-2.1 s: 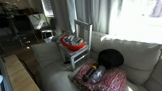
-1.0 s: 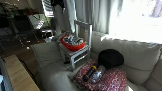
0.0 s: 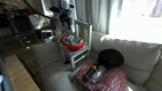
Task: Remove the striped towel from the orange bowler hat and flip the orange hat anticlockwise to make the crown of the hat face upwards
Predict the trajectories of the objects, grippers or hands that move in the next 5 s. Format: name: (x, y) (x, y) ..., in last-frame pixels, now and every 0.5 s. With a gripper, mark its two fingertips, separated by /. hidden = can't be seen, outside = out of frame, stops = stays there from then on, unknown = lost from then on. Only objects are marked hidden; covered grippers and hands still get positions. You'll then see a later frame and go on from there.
striped towel: (73, 40) (73, 40) (73, 40) (73, 41) (73, 40) (73, 39) (73, 35) (73, 26) (76, 12) (82, 8) (82, 14)
gripper: (69, 29)/(64, 27) (71, 38)/(66, 35) (70, 39)/(66, 35) (70, 40)/(67, 36) (69, 39)/(68, 38) (70, 35)/(70, 35) (67, 28)/(67, 28) (68, 17)/(68, 17) (72, 1)/(71, 1) outside (80, 13)/(80, 13)

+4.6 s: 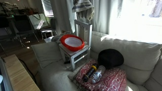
striped towel: (83, 7) (82, 16) (80, 24) (80, 27) (80, 27) (81, 28) stops
gripper: outside (80, 16)/(80, 16) (76, 23)/(76, 23) (74, 22)/(74, 22) (75, 22)/(74, 21) (75, 24)/(74, 22) (76, 27)/(73, 23) (77, 29)/(73, 24) (77, 36)/(71, 29) (77, 39)/(71, 31) (77, 39)/(71, 31)

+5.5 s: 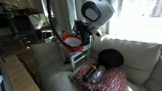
orange bowler hat: (72, 43) (73, 43) (73, 42) (75, 41) (77, 40) (75, 38) (69, 40) (68, 38) (67, 37) (67, 35) (70, 34)
gripper: (80, 45)/(76, 37) (82, 50)/(79, 42) (80, 53)/(78, 45) (80, 50)/(79, 46) (81, 45)/(81, 44) (80, 38)/(79, 38) (77, 38)/(76, 38) (77, 38)/(77, 38) (75, 33)/(74, 32) (73, 28)/(72, 28) (75, 26)/(74, 26)

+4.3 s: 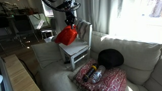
orange bowler hat: (66, 35) (69, 35) (71, 34) (73, 33) (71, 35) (70, 36) (71, 33) (70, 35) (69, 37) (69, 38) (72, 40)
gripper: (73, 29)/(72, 29) (74, 26)/(74, 27) (75, 25)/(74, 25) (74, 24)/(74, 24) (68, 24)/(68, 25) (68, 27)/(68, 28) (68, 22)/(68, 23) (66, 27)/(66, 28) (64, 31)/(64, 31) (64, 34)/(64, 34) (65, 33)/(64, 36)

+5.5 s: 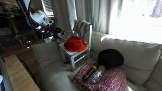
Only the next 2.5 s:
gripper: (64, 34)/(61, 39) (65, 33)/(61, 36) (67, 29)/(61, 30) (67, 24)/(59, 24) (69, 14)/(61, 14) (69, 4)/(59, 5)

